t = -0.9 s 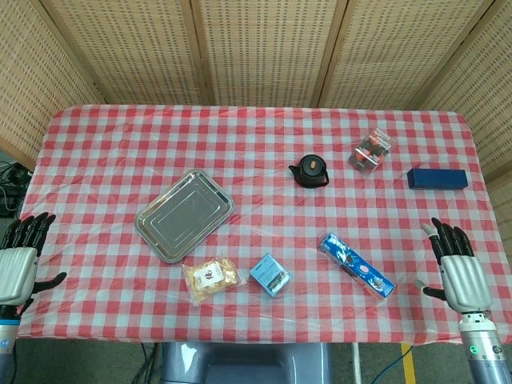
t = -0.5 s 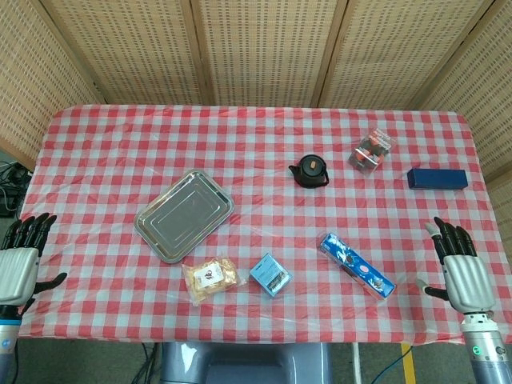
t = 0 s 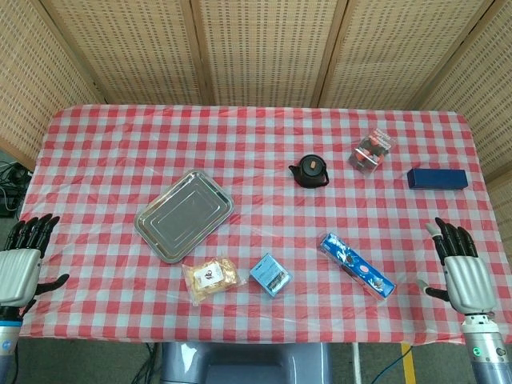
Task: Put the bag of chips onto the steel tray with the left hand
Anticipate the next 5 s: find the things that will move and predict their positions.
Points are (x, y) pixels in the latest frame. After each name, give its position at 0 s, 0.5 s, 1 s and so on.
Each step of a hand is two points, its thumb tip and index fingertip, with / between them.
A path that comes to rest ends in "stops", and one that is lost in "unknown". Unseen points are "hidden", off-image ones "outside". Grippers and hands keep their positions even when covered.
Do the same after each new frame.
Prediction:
clear bag of chips: (212, 278) (212, 278) (212, 278) (212, 278) (212, 278) (214, 280) (213, 276) (190, 238) (168, 215) stops
left robot hand: (69, 275)/(59, 217) (101, 280)/(108, 224) (138, 297)/(168, 250) (159, 292)/(194, 249) (178, 292)/(215, 252) (192, 295)/(228, 260) (194, 292)/(229, 260) (174, 258)/(199, 222) (154, 233)/(174, 196) (154, 223)/(173, 174) (140, 228)/(152, 175)
right robot hand: (418, 281)/(426, 224) (418, 280)/(428, 222) (423, 278)/(435, 220) (429, 275)/(444, 218) (435, 274)/(453, 215) (439, 272)/(460, 213) (441, 271)/(465, 213) (438, 272)/(461, 214) (435, 274)/(456, 215) (434, 275)/(453, 216) (432, 276)/(451, 217)

